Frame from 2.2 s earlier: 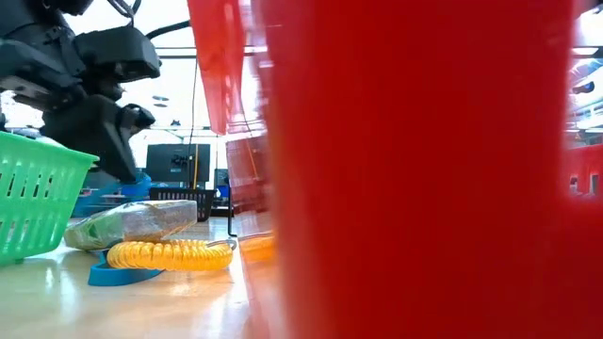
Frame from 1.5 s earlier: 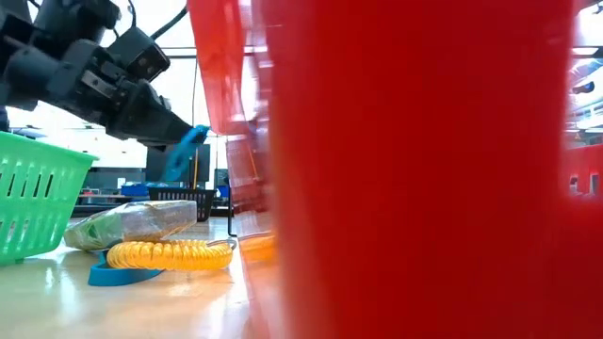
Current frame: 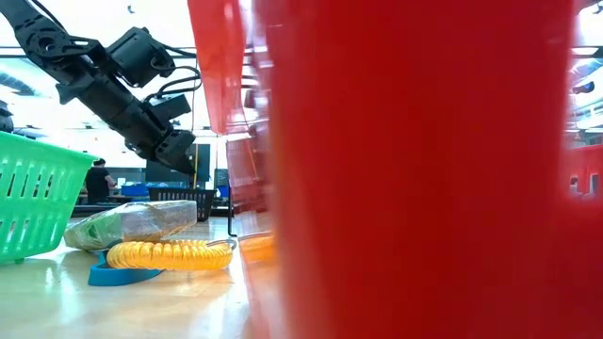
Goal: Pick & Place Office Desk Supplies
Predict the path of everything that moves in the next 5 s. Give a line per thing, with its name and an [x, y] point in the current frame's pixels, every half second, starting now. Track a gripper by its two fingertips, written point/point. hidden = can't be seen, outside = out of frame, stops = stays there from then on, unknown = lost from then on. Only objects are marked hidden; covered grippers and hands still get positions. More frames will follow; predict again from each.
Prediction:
robot's left gripper: [189, 172]/[192, 173] [190, 159]/[201, 163] [218, 113]/[224, 108] [219, 112]/[224, 107] [219, 113]/[224, 107] [221, 111]/[225, 105] [228, 91]/[225, 79] [230, 24]/[212, 0] outside outside outside
robot's right gripper: [503, 20]/[454, 49] [507, 36]/[459, 62] [539, 150]/[505, 153] [530, 229]/[506, 224] [524, 245]/[518, 244] [593, 231]/[592, 231] [488, 43]/[488, 43] outside outside stops

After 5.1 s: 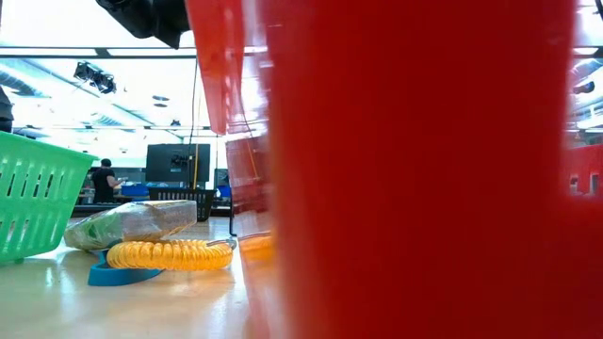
robot's left gripper: outside outside outside outside [287, 21]/[287, 21] [229, 90]/[229, 90] [194, 160]/[194, 160] [183, 193]/[184, 193] [194, 176]/[201, 178] [187, 177]/[196, 180] [236, 111]/[241, 105]
robot's right gripper: outside outside outside outside outside outside outside/[471, 12] [489, 24]/[462, 45] [499, 69]/[472, 85] [502, 79]/[475, 95] [485, 154]/[464, 158]

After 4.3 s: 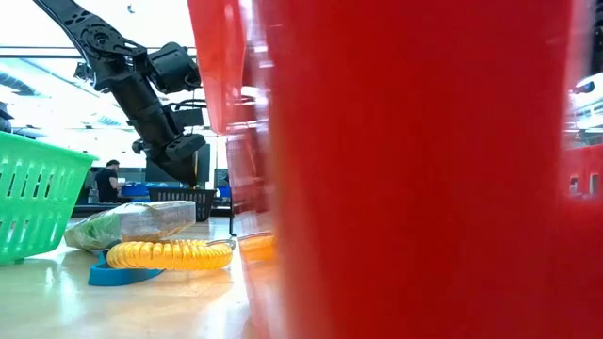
robot's left gripper: [184, 182]/[193, 185] [218, 140]/[225, 138] [240, 104]/[244, 97] [240, 104]/[244, 97] [240, 104]/[244, 97] [241, 103]/[245, 96] [242, 102]/[245, 95] [244, 98]/[246, 90] [275, 28]/[271, 10] [326, 34]/[321, 4] [372, 26]/outside
robot's right gripper: [500, 72]/[472, 87] [499, 124]/[474, 133] [461, 187]/[444, 187] [430, 213]/[415, 212] [420, 237]/[408, 233] [436, 248]/[436, 248] [475, 204]/[475, 204] [501, 121]/[501, 121] [424, 18]/[424, 18] [401, 19]/[401, 19] [394, 29]/[394, 29]

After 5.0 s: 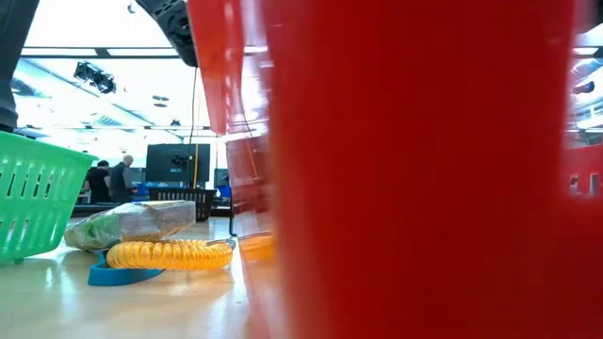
robot's left gripper: [372, 26]/outside [390, 43]/[384, 6] [388, 32]/[387, 25] [386, 24]/[386, 24] [382, 42]/[382, 42] [369, 43]/[369, 43] [291, 56]/[291, 56] [223, 130]/[223, 130] [187, 186]/[187, 186] [184, 195]/[190, 195] [204, 174]/[213, 171]
robot's right gripper: [394, 29]/[394, 29] [394, 31]/[394, 31] [394, 31]/[394, 31] [395, 29]/[393, 31] [405, 8]/[395, 17] outside outside/[475, 10] outside/[473, 15] outside/[472, 15] outside/[472, 16] [497, 3]/[471, 20]

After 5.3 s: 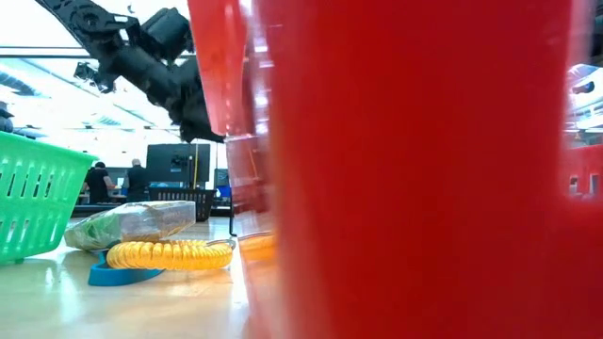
robot's left gripper: [235, 142]/[235, 131] [206, 55]/[179, 28] [153, 64]/[87, 17] [110, 23]/outside [55, 157]/outside [28, 300]/outside outside outside outside outside [229, 13]/[229, 13]
robot's right gripper: [496, 4]/[470, 21] [485, 20]/[464, 35] [479, 39]/[461, 54] [480, 51]/[462, 66] stops

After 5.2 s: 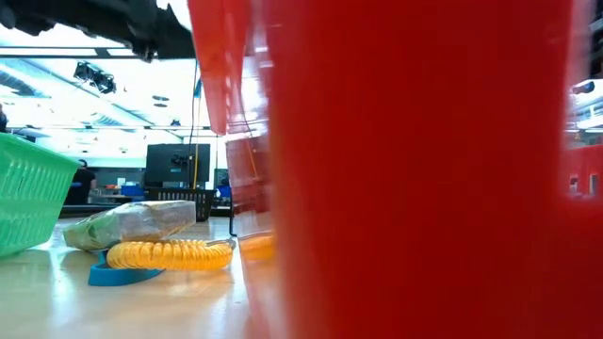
blue silicone wristband: [203, 80] [182, 159] hidden hidden hidden hidden hidden hidden hidden hidden hidden
green plastic basket: [32, 194] [32, 194] [32, 194] [32, 194] [32, 194] [32, 194] [32, 194] [32, 194] [32, 194] [24, 194] [8, 194]
clear plastic box of supplies: [132, 224] [132, 224] [132, 224] [132, 224] [132, 224] [132, 224] [132, 224] [132, 224] [132, 224] [120, 226] [96, 231]
robot's left gripper: [217, 55]/[217, 55] [194, 140]/[195, 140] [186, 180]/[186, 180] [187, 181]/[192, 183] [186, 187]/[197, 189] [237, 152]/[239, 145] [222, 110]/[198, 90] [194, 138]/[141, 122] [171, 171]/[91, 159] [170, 179]/[89, 172] [148, 236]/[58, 240]
robot's right gripper: [481, 54]/[463, 68] [482, 54]/[463, 68] [482, 55]/[463, 69] [482, 59]/[463, 73] [483, 59]/[464, 73] [483, 59]/[464, 73] [477, 74]/[458, 87] [471, 61]/[450, 74] [489, 48]/[465, 62] stops

